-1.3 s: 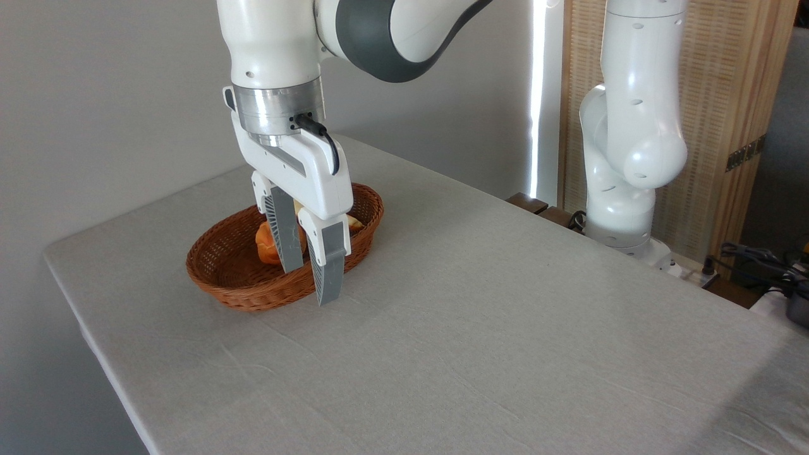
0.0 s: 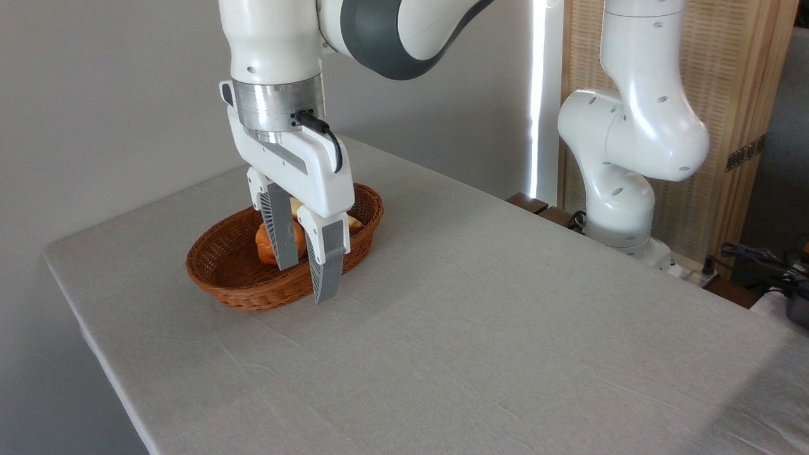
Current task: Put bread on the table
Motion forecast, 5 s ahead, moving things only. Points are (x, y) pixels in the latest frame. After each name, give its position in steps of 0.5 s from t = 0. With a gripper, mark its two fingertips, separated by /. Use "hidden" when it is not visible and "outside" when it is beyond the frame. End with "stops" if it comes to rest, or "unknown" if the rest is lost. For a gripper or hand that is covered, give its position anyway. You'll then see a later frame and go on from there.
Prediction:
robot gripper: (325, 300)/(288, 267) (307, 281)/(278, 250) (298, 245)/(280, 220) (317, 226)/(308, 205) (323, 223)/(319, 200) (325, 221)/(322, 200) (324, 213)/(322, 200) (322, 209)/(320, 201) (318, 206)/(316, 199) (310, 199)/(308, 193) (310, 207)/(305, 201)

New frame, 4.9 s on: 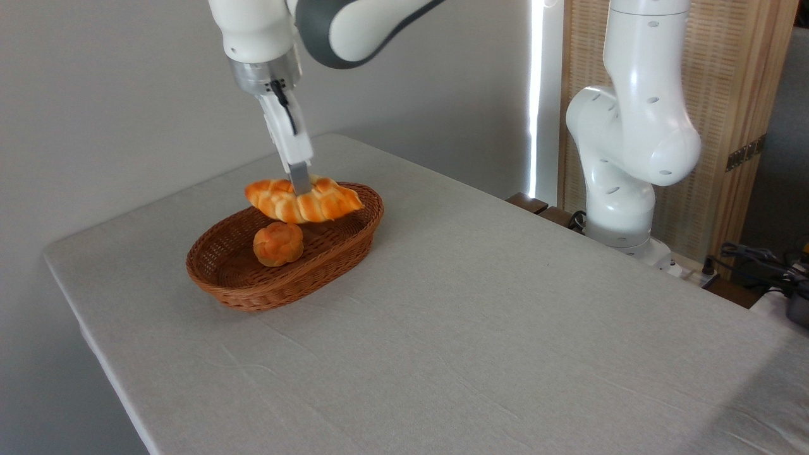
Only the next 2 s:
long braided bread: (303, 201) (335, 268) (351, 300) (347, 297) (344, 296)
robot gripper: (303, 193)/(300, 188) (339, 259)/(326, 252) (363, 288)/(338, 273) (346, 283)/(315, 256) (336, 279)/(301, 245)

